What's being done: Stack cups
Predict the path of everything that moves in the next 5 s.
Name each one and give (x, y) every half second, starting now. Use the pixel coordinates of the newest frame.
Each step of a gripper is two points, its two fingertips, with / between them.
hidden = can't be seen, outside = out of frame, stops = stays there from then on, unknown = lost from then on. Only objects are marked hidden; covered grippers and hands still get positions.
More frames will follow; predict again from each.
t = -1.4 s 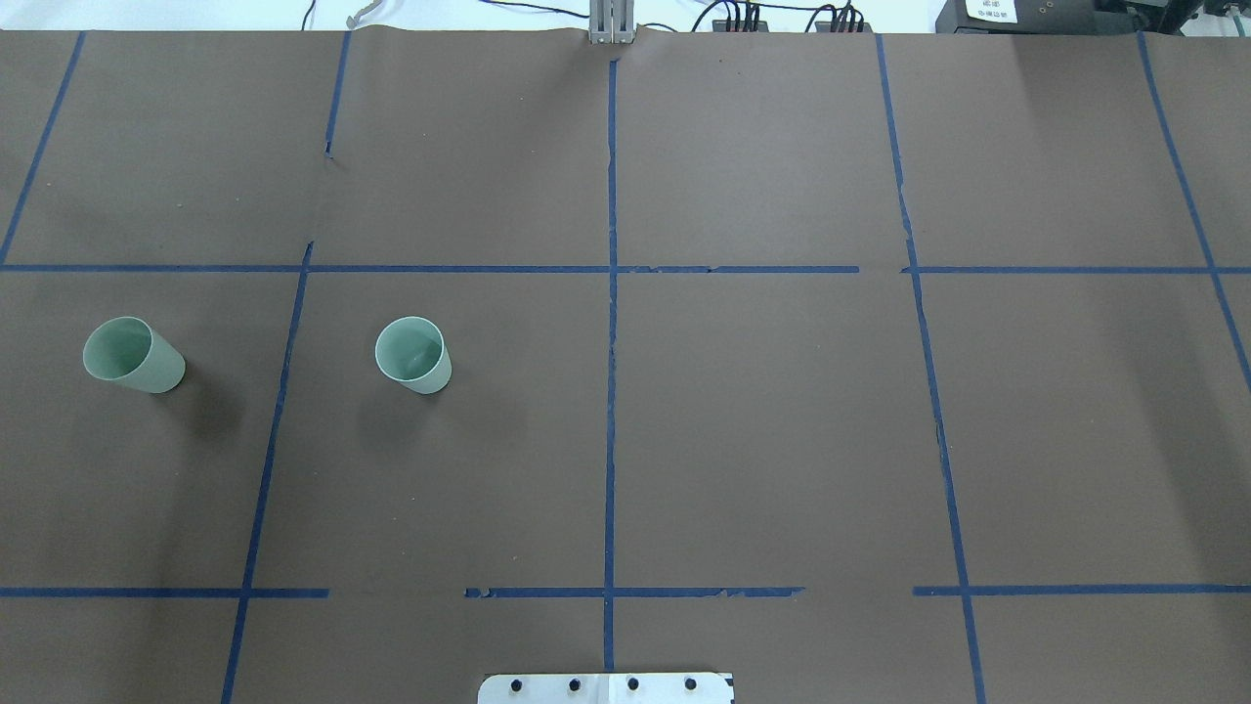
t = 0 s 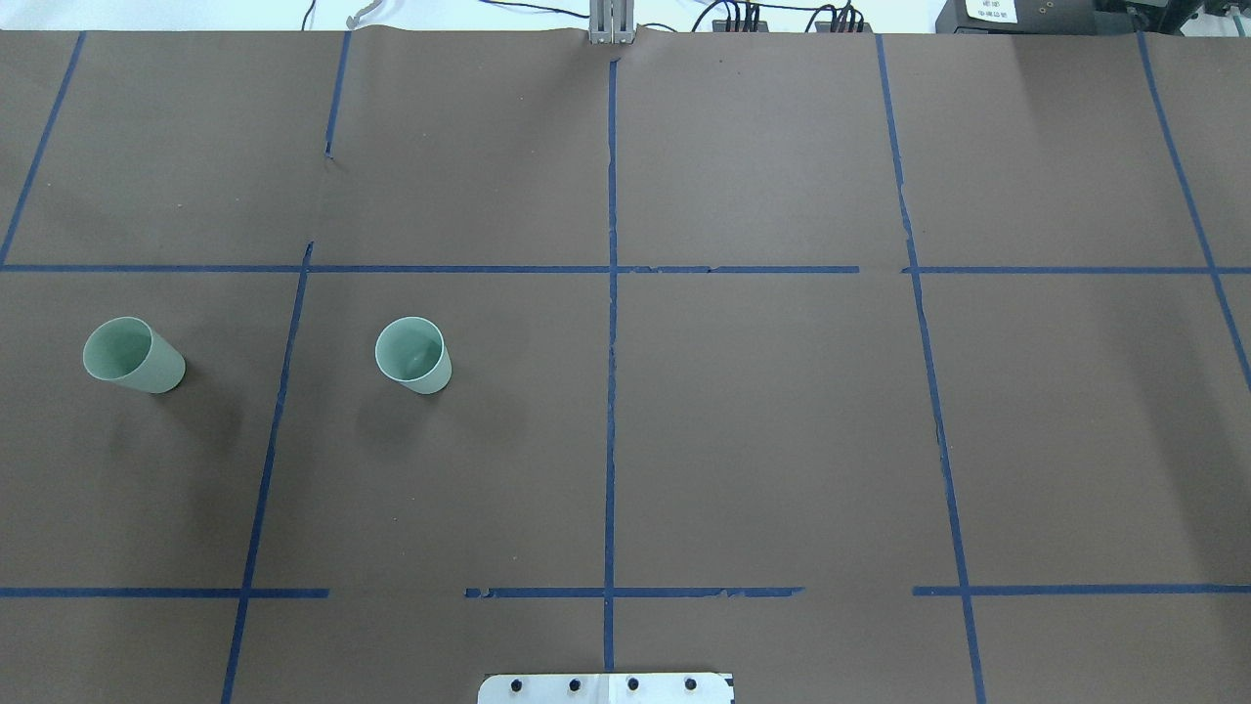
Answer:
light green cup: (133, 356) (133, 356) (133, 356) (134, 354) (143, 344) (180, 311) (270, 255) (377, 245) (384, 282) (391, 312) (397, 321)
robot's left gripper: outside outside/(57, 298) (32, 323)/(104, 319) (67, 338)/(117, 336) (100, 338)/(102, 338) (125, 317)/(127, 317) (225, 238)/(227, 238) (332, 243)/(334, 243) (353, 289)/(355, 288) (346, 311)/(348, 311) (358, 319)/(360, 319)

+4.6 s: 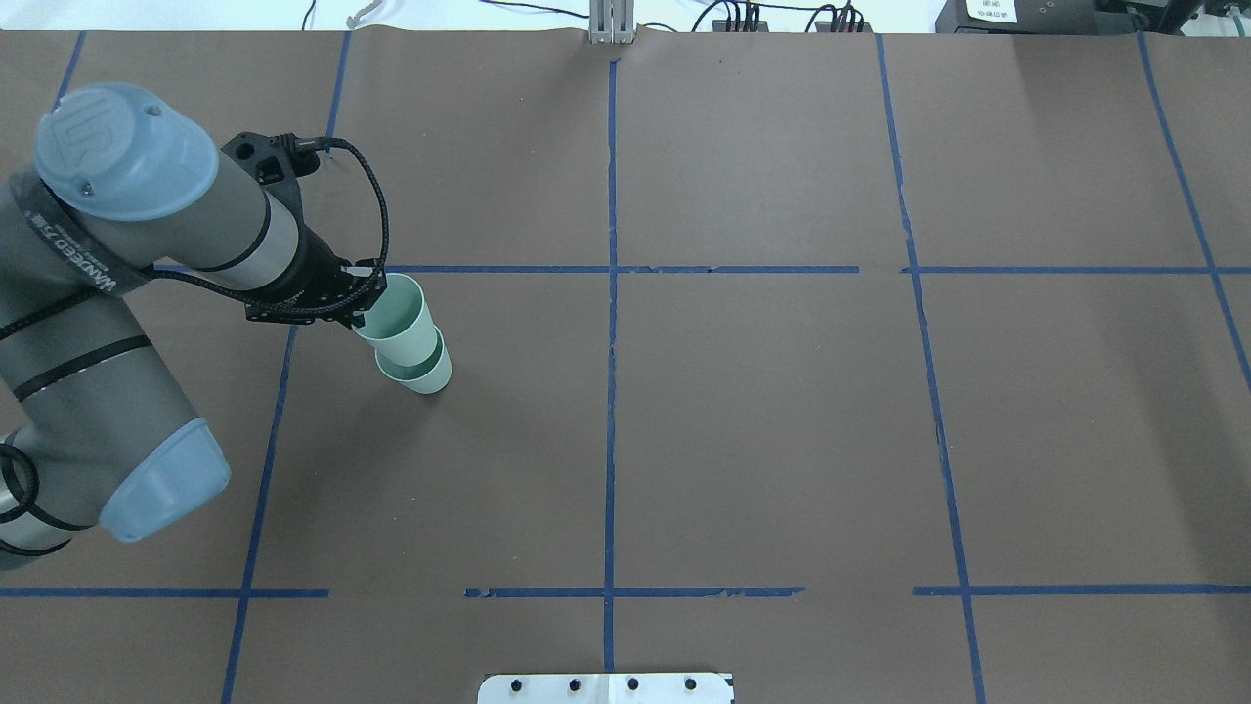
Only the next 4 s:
light green cup: (395, 319) (398, 322) (403, 336) (407, 348) stops
robot's left gripper: (353, 317)/(355, 316) (357, 320)/(359, 319) (326, 324)/(384, 312) (275, 315)/(358, 305) (30, 264)/(115, 278) outside outside stops

